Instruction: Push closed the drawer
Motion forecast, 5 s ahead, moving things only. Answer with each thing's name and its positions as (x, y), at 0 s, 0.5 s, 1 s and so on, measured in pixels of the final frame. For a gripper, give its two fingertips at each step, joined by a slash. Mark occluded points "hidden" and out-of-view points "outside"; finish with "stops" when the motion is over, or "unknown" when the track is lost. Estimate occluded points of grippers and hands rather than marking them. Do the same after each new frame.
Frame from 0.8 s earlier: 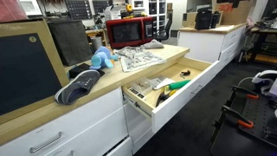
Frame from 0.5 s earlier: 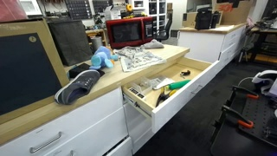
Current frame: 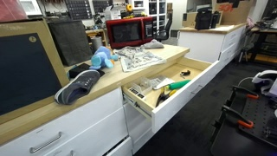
white wooden drawer with metal handle: (173, 88) (173, 88) (173, 88) (173, 88) (173, 88) (173, 88) (173, 88) (172, 87) (167, 86) (162, 84) (158, 82)
gripper: (233, 8)/(231, 4) (233, 8)/(231, 4) (230, 20)/(228, 18) (229, 37)/(224, 38) (231, 53)/(223, 55) (231, 68)/(224, 70) (224, 74)/(222, 75) (210, 75)/(210, 75) (202, 74)/(202, 74) (194, 74)/(194, 74) (188, 73)/(188, 73)

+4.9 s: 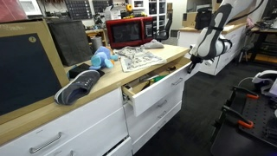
white wooden drawer with metal handle: (158, 82) (155, 80) (151, 78) (149, 78) stops
gripper: (189, 73)/(189, 73) (184, 70)/(184, 70) (180, 67)/(180, 67) (177, 65)/(177, 65) (179, 69)/(179, 69) (196, 67)/(194, 68) (213, 49)/(204, 49) (227, 22)/(218, 20) (228, 6)/(219, 5) (226, 7)/(217, 5) (218, 9)/(208, 8)

